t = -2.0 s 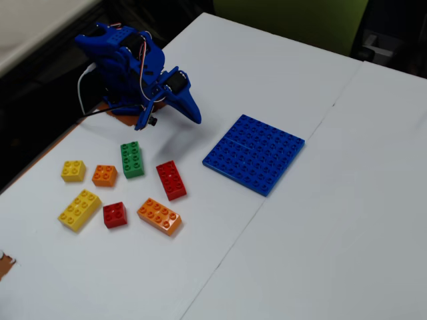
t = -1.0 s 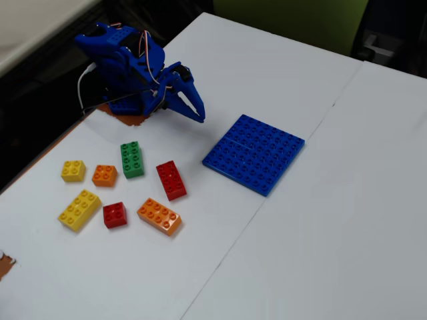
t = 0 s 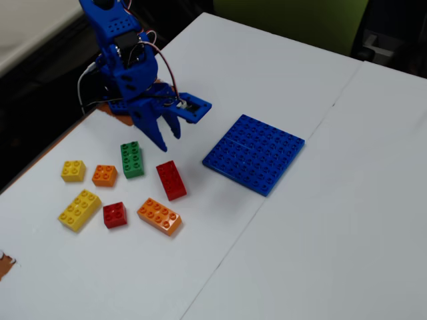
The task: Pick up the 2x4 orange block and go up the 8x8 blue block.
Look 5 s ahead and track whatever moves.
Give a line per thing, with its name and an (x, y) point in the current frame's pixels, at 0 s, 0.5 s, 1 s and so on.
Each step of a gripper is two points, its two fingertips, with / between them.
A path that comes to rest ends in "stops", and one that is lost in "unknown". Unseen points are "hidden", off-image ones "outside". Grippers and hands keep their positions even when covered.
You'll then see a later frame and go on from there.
orange 2x4 block: (159, 216) (159, 216) (159, 216) (158, 213) (154, 204) (150, 195) (143, 162) (182, 89) (231, 89) (247, 108) (253, 118)
blue robot gripper: (165, 151)/(179, 139) (143, 191)/(160, 172) (141, 217)/(157, 197) (143, 219)/(158, 200) (141, 211)/(155, 192) (138, 202)/(151, 184) (131, 170)/(145, 151) (170, 99)/(188, 79) (220, 99)/(236, 79) (237, 117)/(251, 99) (244, 128)/(256, 109)

